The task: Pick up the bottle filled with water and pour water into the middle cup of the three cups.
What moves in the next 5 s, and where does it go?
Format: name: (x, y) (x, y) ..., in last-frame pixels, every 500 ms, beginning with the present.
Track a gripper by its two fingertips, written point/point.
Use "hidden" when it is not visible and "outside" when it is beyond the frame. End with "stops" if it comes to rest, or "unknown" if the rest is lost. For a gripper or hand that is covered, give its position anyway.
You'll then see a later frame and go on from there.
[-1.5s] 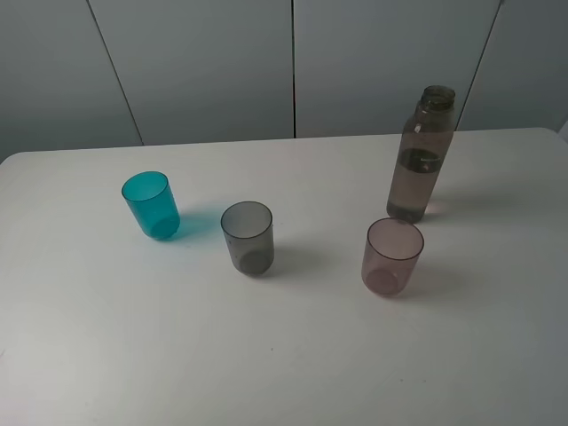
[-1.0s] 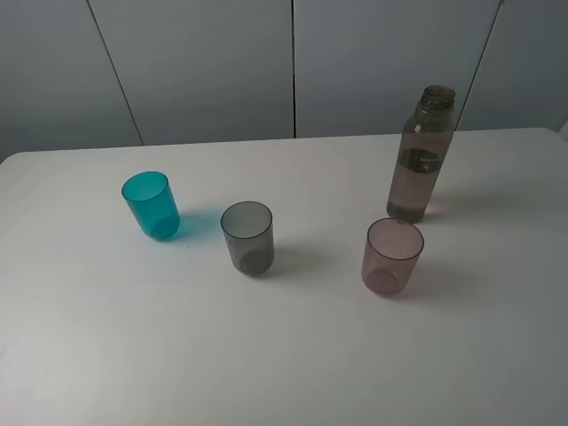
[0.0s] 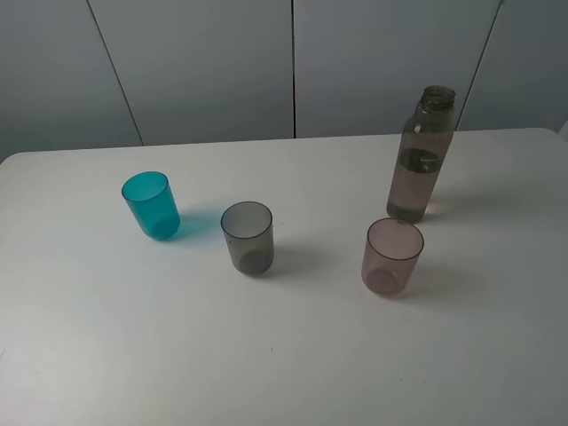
black robot gripper: outside outside outside (556, 86)/(557, 81) (520, 131)/(522, 125) (471, 173)/(474, 165) (471, 198)/(482, 178) (445, 190)/(496, 173) (424, 212)/(472, 191) (420, 209)/(469, 190) (416, 207)/(466, 189)

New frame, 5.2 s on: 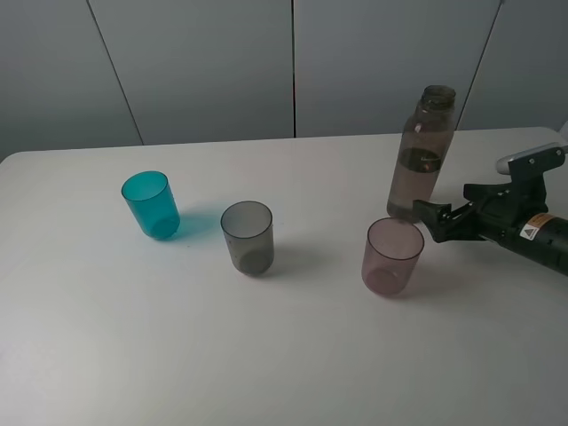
black robot gripper: (414, 206)/(464, 189) (402, 205)/(446, 184) (393, 202)/(433, 178) (390, 195)/(428, 171) (384, 193)/(423, 169) (380, 191)/(420, 166) (380, 187)/(418, 163) (382, 185)/(417, 162) stops

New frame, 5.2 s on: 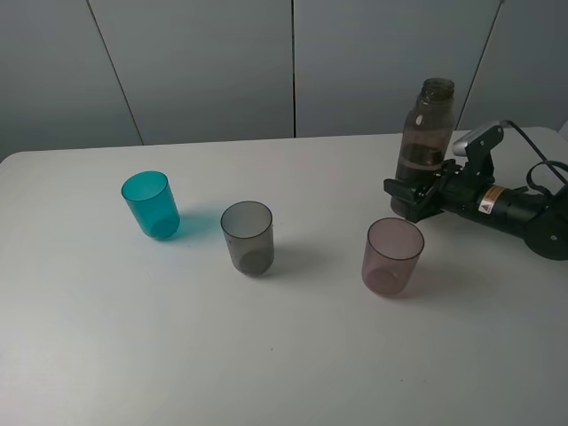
smoky transparent water bottle: (423, 148) (419, 136) (410, 111) (380, 71) (337, 49) (300, 62) (283, 84) (281, 100) (281, 111) (281, 122) (278, 134)
black robot gripper: (384, 185)/(414, 166) (380, 173)/(411, 154) (370, 150)/(400, 133) (341, 114)/(369, 99) (304, 96)/(325, 82) (276, 113)/(291, 90) (269, 133)/(280, 102) (267, 142)/(278, 107) (268, 146)/(276, 107) (268, 151)/(273, 108) (267, 157)/(268, 115)

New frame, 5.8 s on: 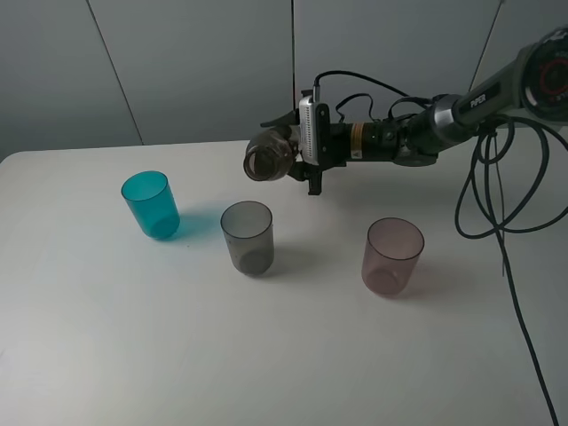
black robot gripper: (265, 166)/(261, 125) (265, 166)/(258, 127) (265, 164)/(256, 127) (265, 160)/(253, 123) (265, 157)/(253, 120) (266, 153)/(253, 118) (266, 151)/(254, 116) (266, 149)/(254, 114) (266, 145)/(254, 112) stops

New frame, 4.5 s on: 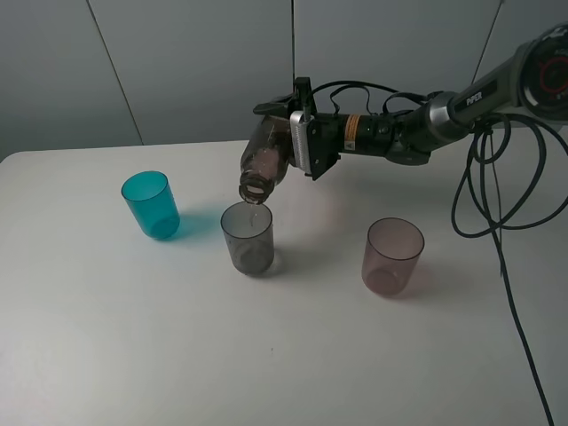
smoky transparent water bottle: (268, 151) (268, 151) (268, 150) (269, 149) (269, 146) (268, 143) (268, 143) (268, 143) (268, 141) (267, 140) (266, 136)
black robot gripper: (266, 144)/(253, 110) (266, 144)/(253, 110) (266, 142)/(253, 109) (266, 140)/(254, 108) (266, 137)/(253, 105) (265, 132)/(252, 102) (265, 131)/(252, 101) (265, 130)/(252, 101) (265, 129)/(253, 99) (263, 131)/(254, 97) (260, 132)/(254, 94)

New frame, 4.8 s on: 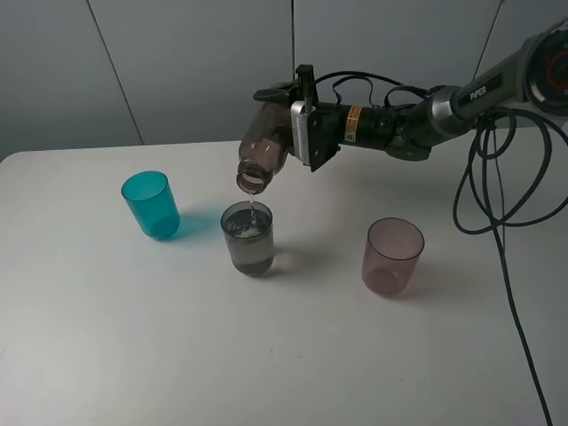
smoky transparent water bottle: (266, 139) (265, 130) (265, 100) (280, 68) (314, 46) (371, 46) (419, 69) (433, 97) (428, 117) (424, 129) (423, 135)
black robot gripper: (263, 131)/(254, 96) (257, 133)/(255, 92) (248, 128)/(263, 87) (255, 109)/(277, 78) (281, 90)/(310, 72) (331, 82)/(364, 72) (371, 113)/(405, 102) (382, 149)/(416, 135) (379, 167)/(414, 151) (377, 176)/(411, 161) (375, 182)/(410, 166)

